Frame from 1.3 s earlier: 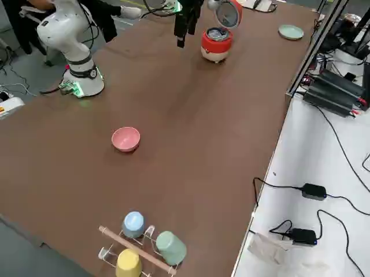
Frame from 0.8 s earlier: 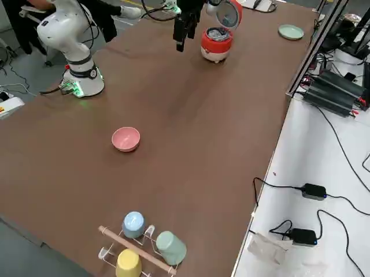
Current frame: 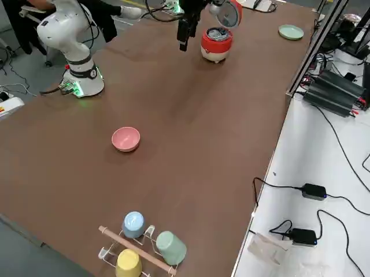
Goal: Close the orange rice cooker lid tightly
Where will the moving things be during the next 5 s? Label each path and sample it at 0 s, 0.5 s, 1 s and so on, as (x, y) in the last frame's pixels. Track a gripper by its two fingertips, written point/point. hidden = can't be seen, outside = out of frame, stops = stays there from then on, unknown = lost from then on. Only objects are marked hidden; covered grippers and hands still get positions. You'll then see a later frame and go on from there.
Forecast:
orange and white rice cooker: (221, 32) (220, 33) (220, 33) (219, 34) (218, 37) (217, 40) stops
robot's left gripper: outside outside (239, 5)/(239, 4) (234, 11)/(233, 11) (224, 28)/(224, 27) (223, 31)/(223, 31) (238, 12)/(235, 8) outside outside outside outside
robot's right gripper: (185, 51)/(193, 37) (208, 58)/(202, 42) (221, 69)/(206, 58) (221, 74)/(204, 70) (215, 65)/(204, 62) (211, 61)/(201, 57) (211, 59)/(202, 54) (211, 54)/(203, 50) (212, 55)/(204, 51) stops

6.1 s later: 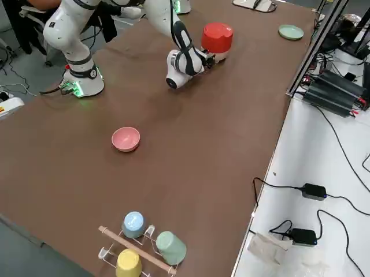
robot's right gripper: (215, 56)/(206, 51) (214, 54)/(206, 49) (212, 52)/(208, 49) (214, 53)/(207, 49) (217, 58)/(205, 51) (220, 62)/(208, 56) (219, 61)/(206, 55) (217, 66)/(206, 56) (214, 71)/(208, 57) (210, 74)/(212, 59) (208, 69)/(215, 56)

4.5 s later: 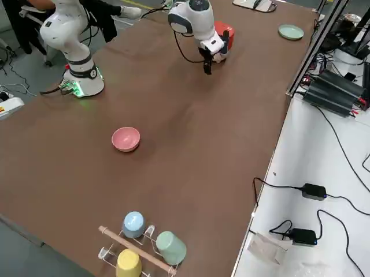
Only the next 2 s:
robot's right gripper: (210, 74)/(212, 59) (208, 69)/(215, 56) (206, 61)/(215, 49) (201, 61)/(212, 50) (185, 59)/(197, 47)

